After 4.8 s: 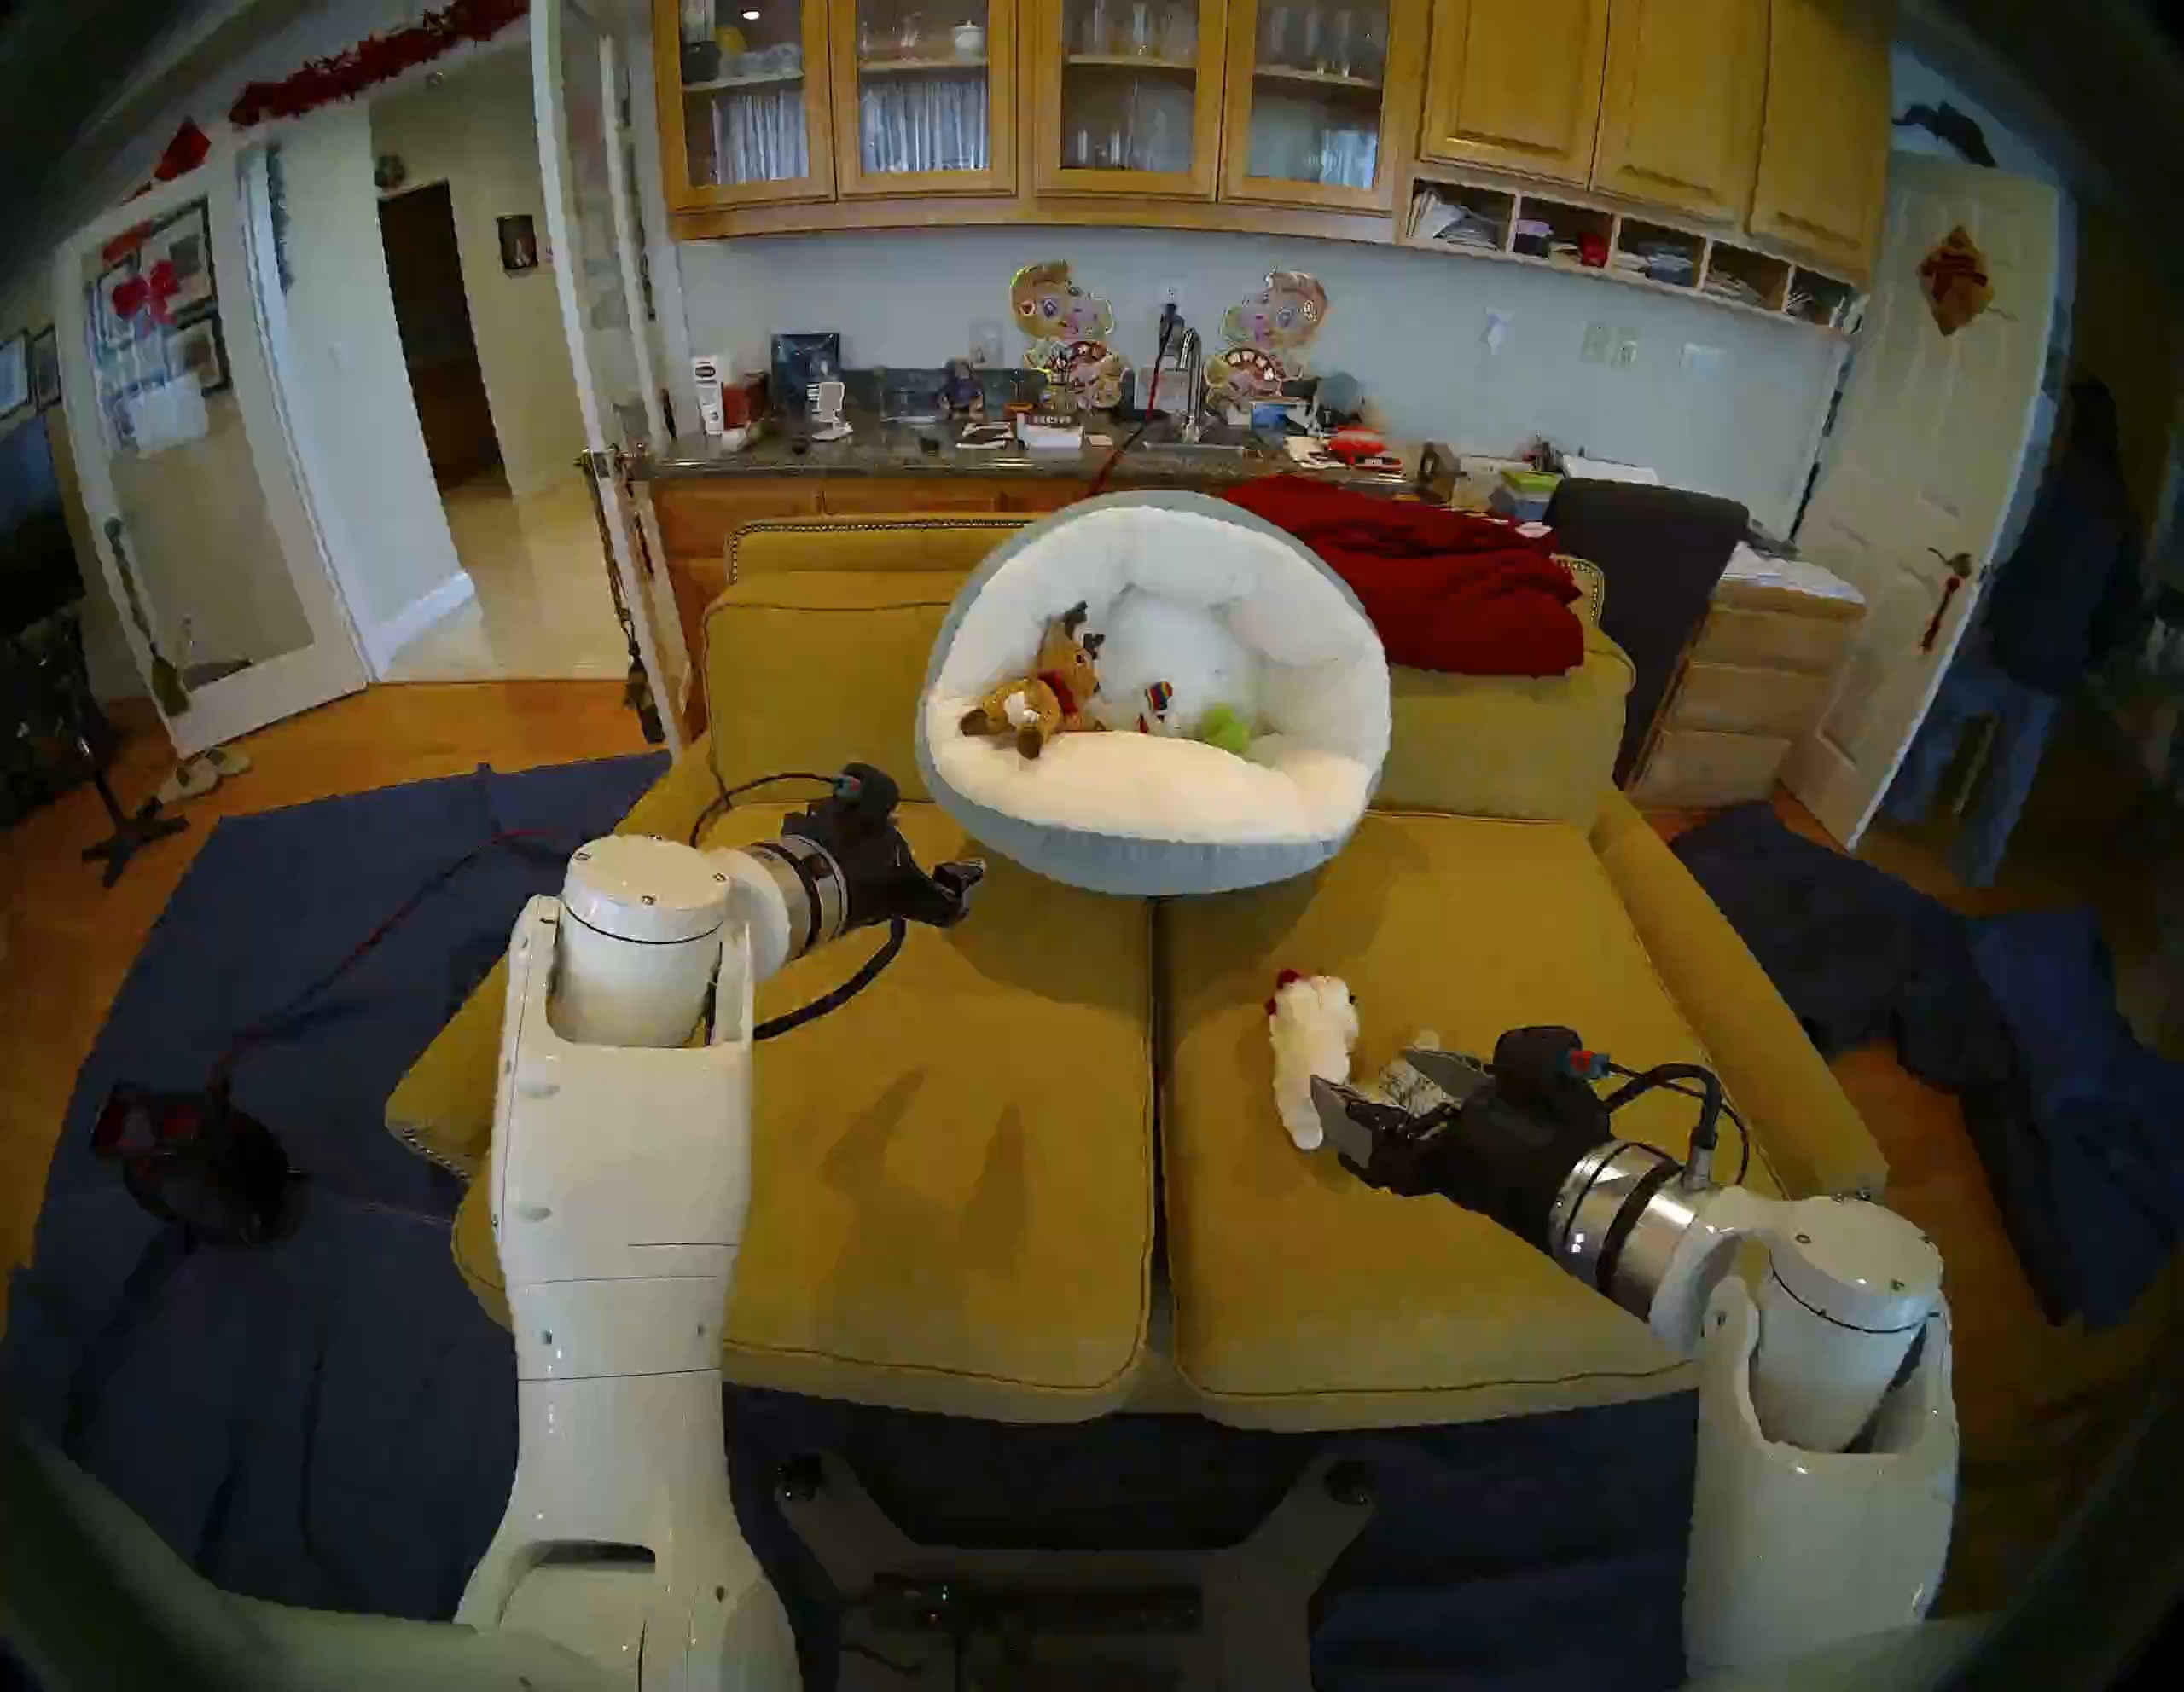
white lamb plush toy: [1310, 1054] [1310, 1054] [1310, 1054] [1310, 1054] [1310, 1054] [1310, 1054] [1308, 1052] [1314, 1027] [1339, 927] [1304, 839] [1263, 785]
robot's right gripper: [1444, 1079]/[1359, 1107] [1444, 1079]/[1358, 1107] [1443, 1079]/[1359, 1107] [1420, 1068]/[1329, 1094] [1414, 1053]/[1320, 1074] [1372, 1070]/[1282, 1089] [1366, 1058]/[1277, 1079] [1337, 1039]/[1332, 1040] [1369, 948]/[1365, 949] [1342, 851]/[1338, 853] [1278, 803]/[1274, 804]

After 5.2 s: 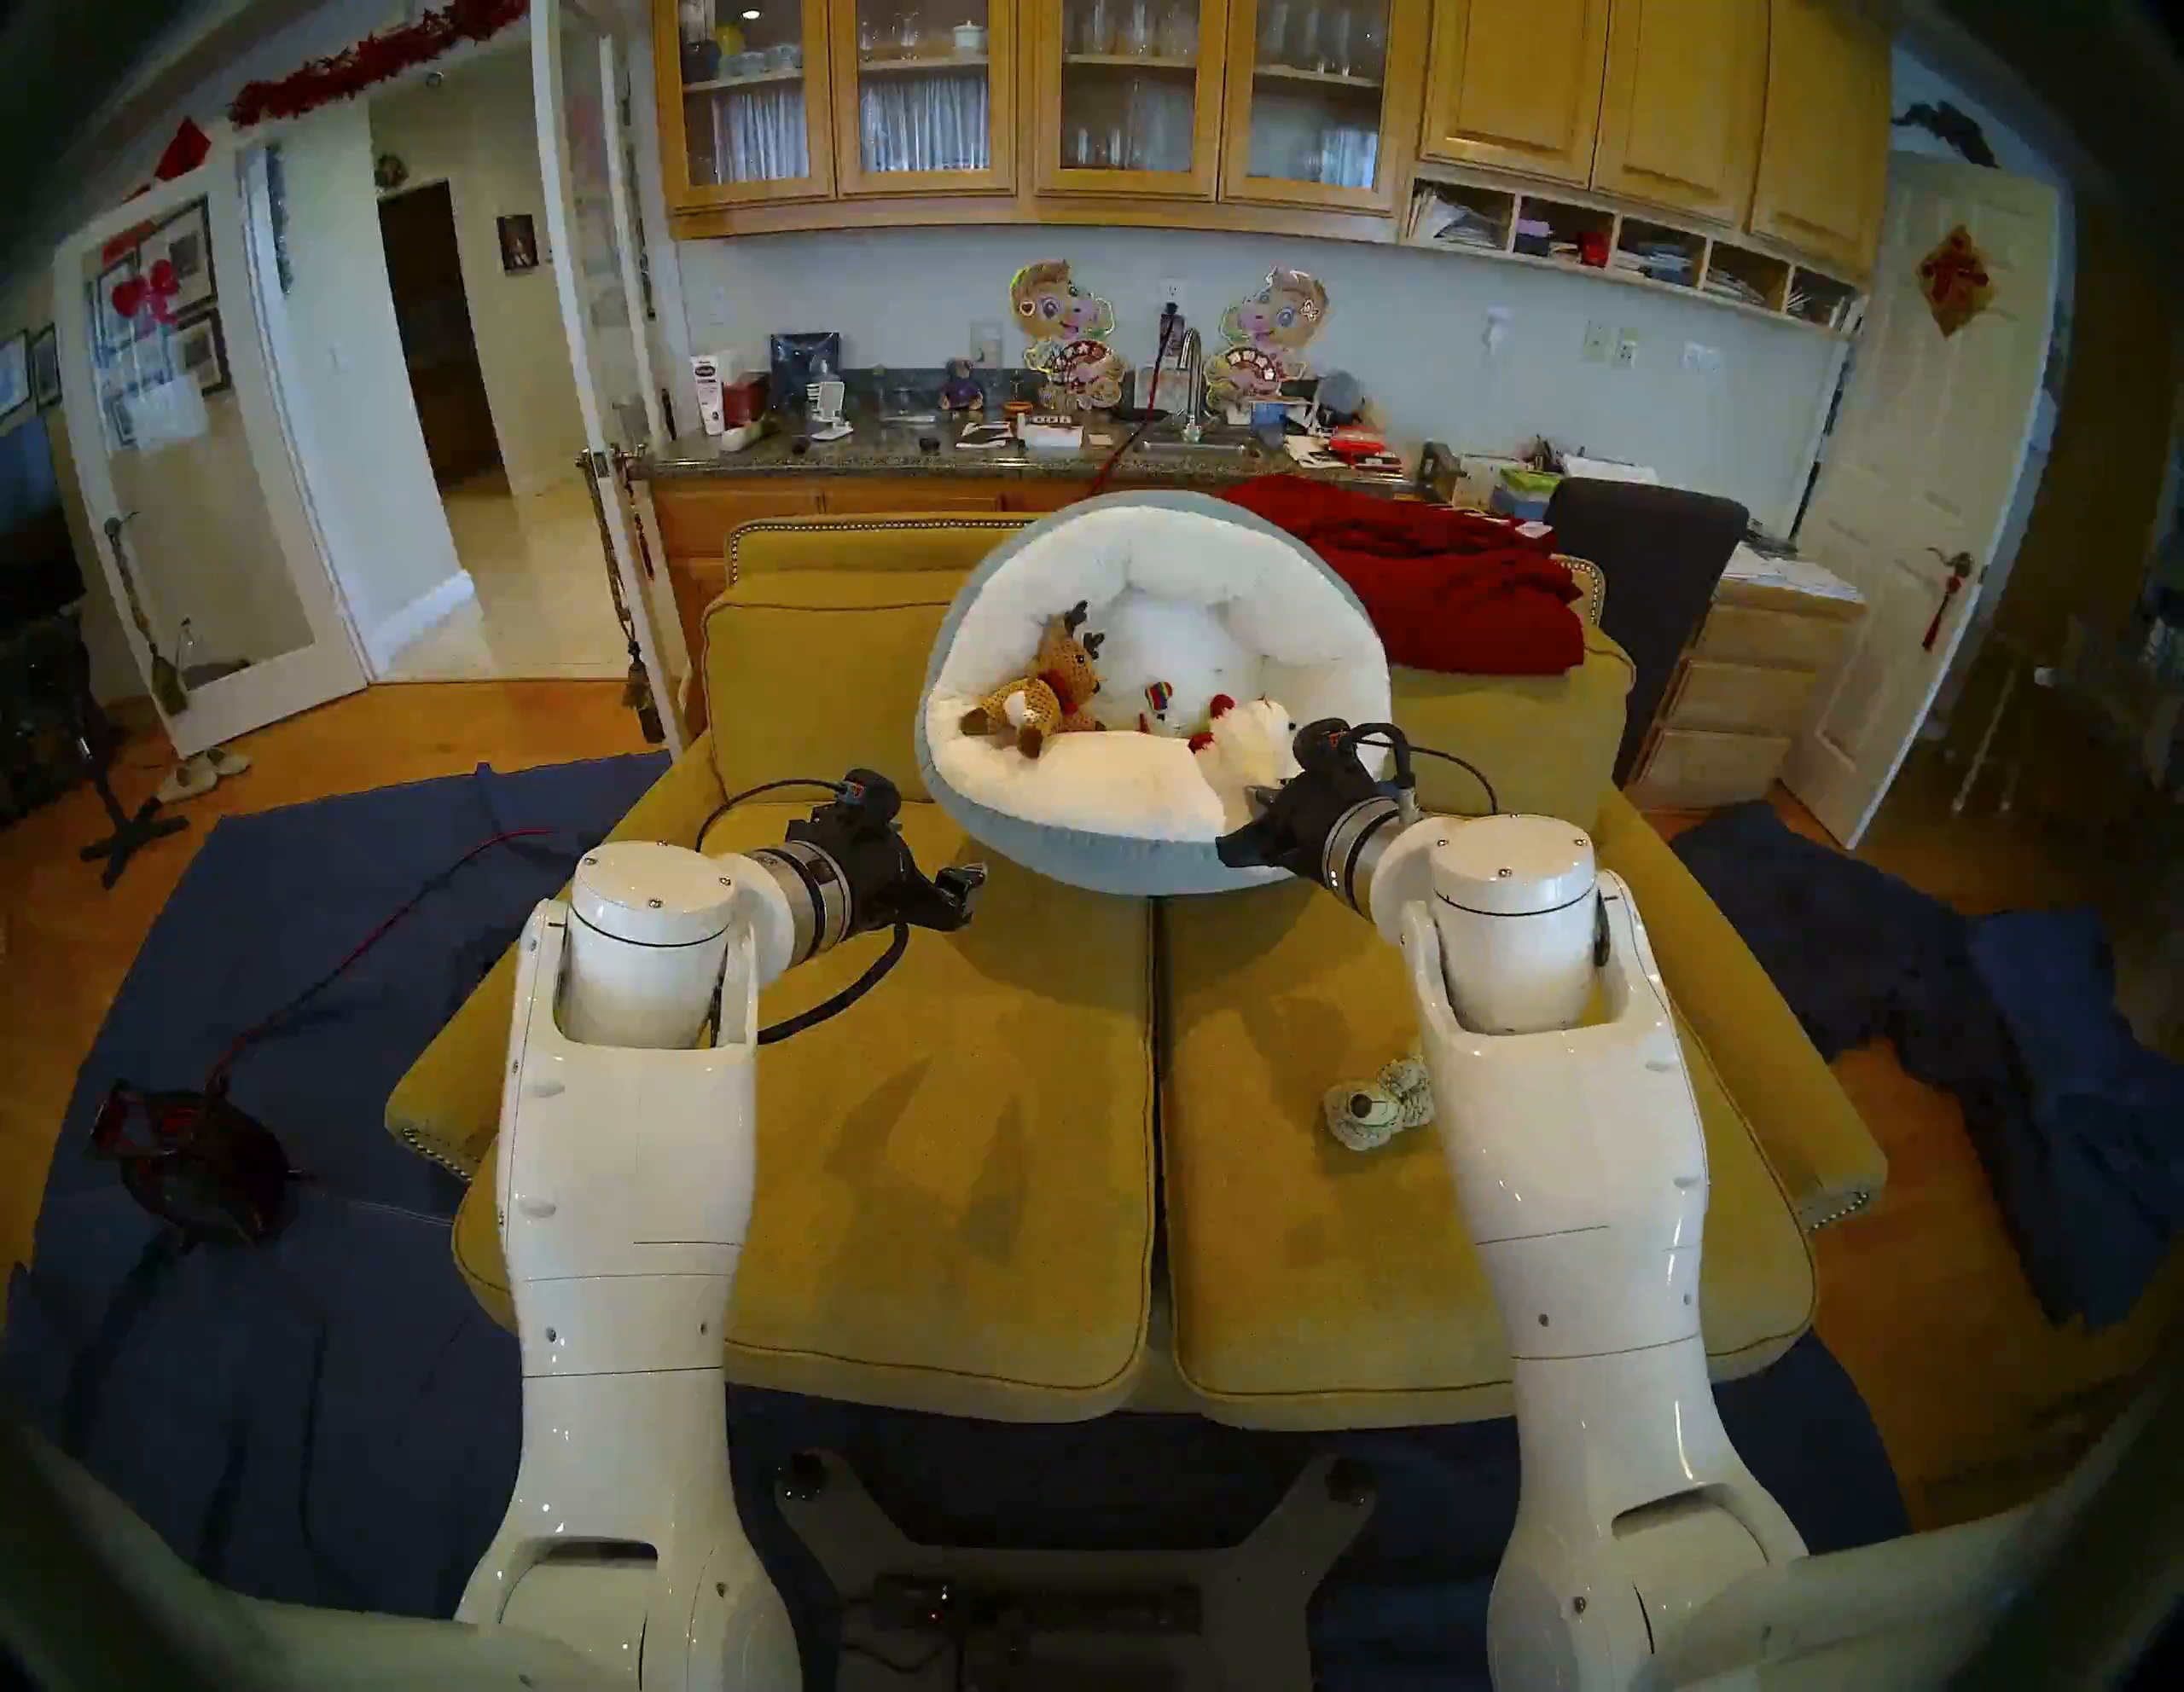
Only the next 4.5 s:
white lamb plush toy: [1249, 771] [1297, 764] [1300, 723] [1278, 704] [1256, 686] [1250, 665] [1238, 664] [1234, 679] [1233, 696] [1232, 713]
robot's right gripper: [1279, 798]/[1275, 800] [1324, 789]/[1320, 790] [1328, 744]/[1324, 745] [1298, 729]/[1295, 730] [1283, 705]/[1280, 707] [1278, 684]/[1276, 685] [1268, 683]/[1265, 685] [1252, 674]/[1250, 675] [1246, 687]/[1243, 688] [1280, 647]/[1209, 682]

